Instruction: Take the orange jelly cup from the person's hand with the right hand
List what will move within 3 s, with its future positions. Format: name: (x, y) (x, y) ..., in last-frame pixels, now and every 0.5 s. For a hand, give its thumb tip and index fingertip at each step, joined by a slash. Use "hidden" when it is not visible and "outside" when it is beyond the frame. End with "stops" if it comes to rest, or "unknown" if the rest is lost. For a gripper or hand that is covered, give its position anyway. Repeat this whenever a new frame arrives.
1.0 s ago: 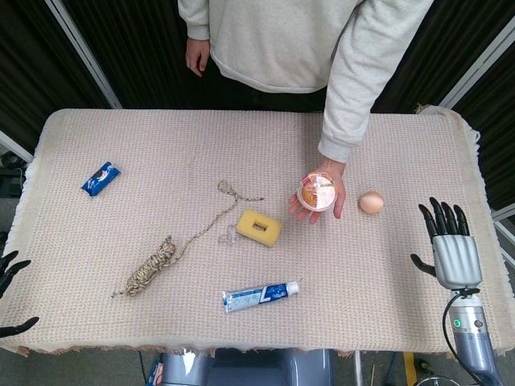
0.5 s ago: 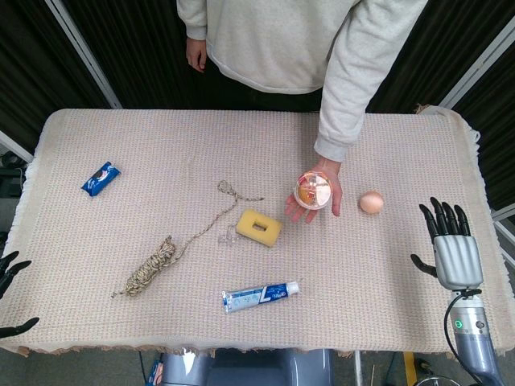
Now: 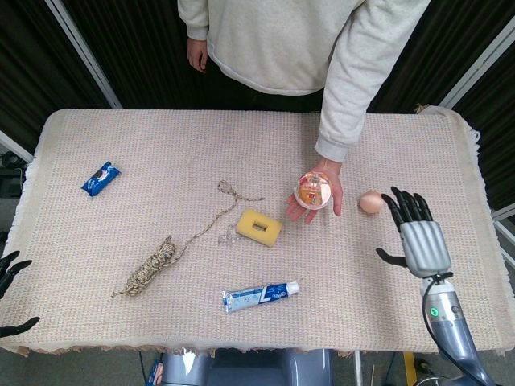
orange jelly cup: (313, 191) (312, 191) (308, 193) (307, 195) (305, 201) (362, 234) (378, 255)
right robot hand: (377, 249)/(382, 195) (324, 228)/(321, 175) (295, 220)/(291, 170) (299, 212)/(296, 177) (297, 218)/(292, 180) (353, 251)/(352, 214) (370, 272)/(369, 238)
human hand on the right: (338, 216)/(307, 224) (337, 216)/(306, 223) (334, 216)/(303, 224) (333, 218)/(301, 226) (328, 220)/(293, 227) (333, 216)/(297, 225) (335, 216)/(299, 225)

